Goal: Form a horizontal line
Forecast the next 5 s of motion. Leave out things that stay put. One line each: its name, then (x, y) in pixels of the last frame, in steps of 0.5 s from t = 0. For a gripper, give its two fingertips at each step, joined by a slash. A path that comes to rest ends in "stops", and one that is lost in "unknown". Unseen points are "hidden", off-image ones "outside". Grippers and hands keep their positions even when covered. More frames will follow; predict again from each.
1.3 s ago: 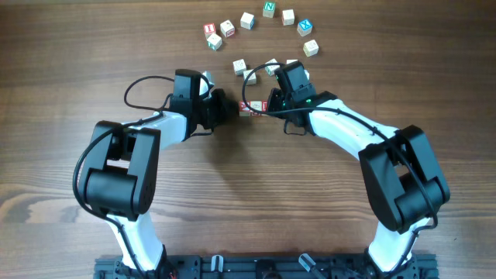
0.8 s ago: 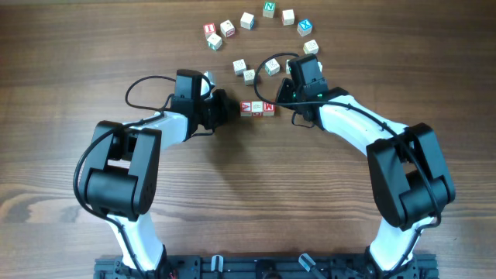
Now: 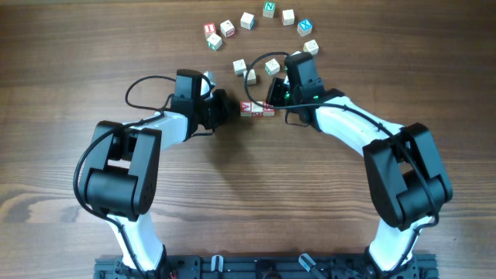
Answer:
robot's left gripper: (239, 106)/(239, 106) (239, 106)/(239, 106) (223, 105)/(223, 105) (194, 113)/(194, 113) (130, 163)/(152, 154) (123, 191)/(161, 173) (123, 197)/(162, 180) stops
robot's right gripper: (271, 92)/(272, 92) (268, 94)/(268, 94) (273, 89)/(273, 89) (331, 89)/(331, 89) (394, 129)/(422, 141) (390, 134)/(433, 156) (429, 141)/(467, 170) (406, 133)/(456, 132) (383, 133)/(415, 138) (382, 136)/(411, 146) (382, 136)/(411, 146)

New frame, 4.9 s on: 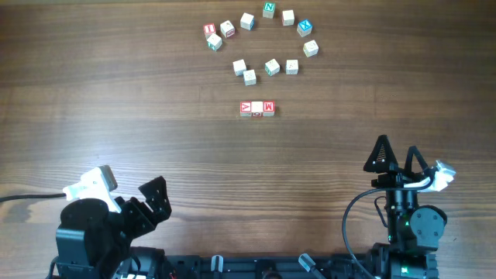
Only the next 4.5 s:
robot's left gripper: (124, 198)/(162, 180) (117, 188)/(157, 172) (111, 158)/(153, 149) (120, 150)/(162, 146) stops
robot's right gripper: (382, 136)/(411, 146) (383, 136)/(412, 146) (383, 136)/(412, 146) (383, 136)/(412, 146) (383, 136)/(412, 146) (383, 136)/(412, 146) (362, 141)/(402, 141) stops

